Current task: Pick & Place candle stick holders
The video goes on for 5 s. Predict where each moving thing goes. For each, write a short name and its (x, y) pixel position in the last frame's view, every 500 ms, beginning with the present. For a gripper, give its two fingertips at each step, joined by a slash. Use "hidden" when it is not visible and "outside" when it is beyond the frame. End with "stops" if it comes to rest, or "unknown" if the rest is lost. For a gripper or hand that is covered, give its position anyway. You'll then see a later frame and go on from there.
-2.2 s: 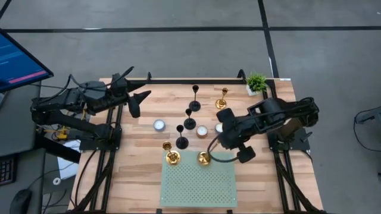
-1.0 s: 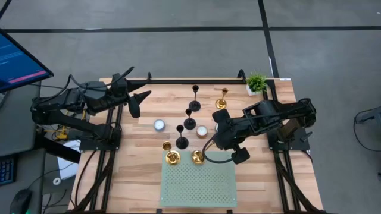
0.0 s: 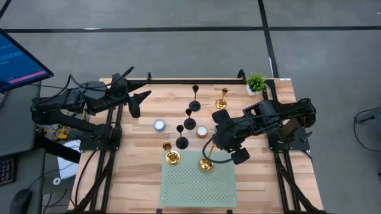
gold candlestick holder: (209, 155) (210, 157) (210, 159) (207, 164) (208, 166) (208, 166) (208, 166) (207, 163) (199, 153) (194, 154) (193, 156)
right gripper: (213, 139)/(217, 143) (212, 139)/(218, 146) (212, 140)/(218, 149) (217, 139)/(222, 151) (232, 145)/(234, 158) (220, 154)/(220, 165) (208, 157)/(210, 169) (206, 161)/(207, 165) (197, 153)/(198, 155) (191, 154)/(191, 156) (190, 155)/(191, 157)

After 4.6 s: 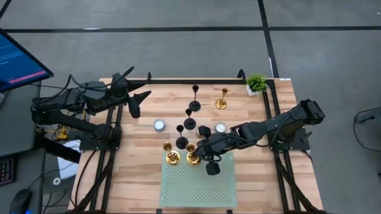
gold candlestick holder: (193, 155) (193, 156) (194, 156) (195, 155) (197, 155) (197, 157) (202, 150) (202, 153) stops
right gripper: (190, 155)/(190, 157) (190, 155)/(191, 158) (192, 155)/(192, 157) (193, 154)/(193, 156) (195, 154)/(196, 156) (195, 156)/(196, 159) (201, 149)/(202, 151) (201, 152)/(201, 155) (200, 153)/(201, 155) (199, 154)/(200, 156) (202, 148)/(203, 159)

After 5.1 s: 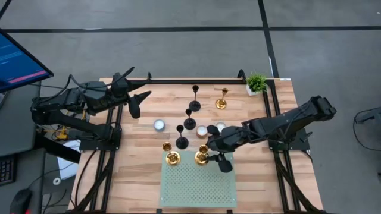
gold candlestick holder: (221, 100) (221, 100) (221, 100) (221, 100) (221, 100) (221, 100) (224, 102) (231, 106) (231, 121) (224, 153) (216, 159)
right gripper: (203, 146)/(204, 159) (232, 118)/(231, 128) (237, 105)/(234, 110) (233, 100)/(229, 106) (228, 95)/(224, 102) (224, 90)/(220, 98) (225, 93)/(223, 99) (232, 99)/(231, 103) (232, 116)/(232, 119) (224, 150)/(224, 152) (218, 156)/(218, 158)

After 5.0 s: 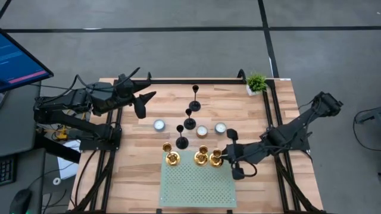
left gripper: (151, 84)/(157, 92) (151, 84)/(157, 92) (151, 84)/(157, 92) (151, 84)/(157, 92) (151, 84)/(157, 92) (151, 84)/(157, 92) (155, 94)/(160, 105) (167, 116)/(170, 127) (173, 126)/(173, 136) (177, 126)/(177, 135) (181, 127)/(180, 133)
right gripper: (218, 156)/(218, 158) (215, 156)/(216, 158) (217, 156)/(218, 158) (220, 155)/(220, 157) (220, 155)/(220, 157) (221, 151)/(221, 159) (223, 144)/(225, 156) (232, 132)/(235, 143) stops

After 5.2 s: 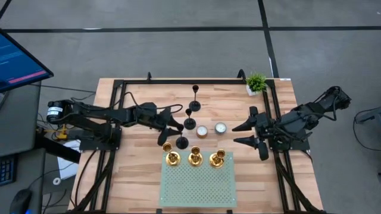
black candlestick holder: (182, 139) (186, 143) (183, 142) (182, 142) (182, 142) (182, 142) (182, 140) (182, 136) (171, 127) (154, 132) (142, 164)
left gripper: (182, 127)/(182, 133) (183, 128)/(183, 130) (183, 128)/(183, 130) (179, 130)/(178, 135) (180, 130)/(179, 138) (181, 132)/(180, 140) (183, 130)/(182, 137) (184, 127)/(183, 130) (173, 119)/(173, 121) (157, 122)/(157, 124) (149, 152)/(148, 155)

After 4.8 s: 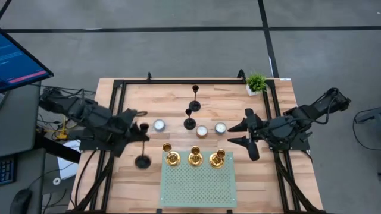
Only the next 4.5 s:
black candlestick holder: (143, 150) (140, 184) (150, 180) (161, 177) (167, 179) (170, 178) stops
left gripper: (149, 137)/(149, 140) (148, 175)/(147, 177) (149, 176)/(149, 179) (159, 175)/(159, 178) (165, 178)/(165, 181) (168, 176)/(168, 179) (172, 173)/(172, 176) (171, 173)/(171, 179) (169, 174)/(168, 182) (166, 174)/(166, 186)

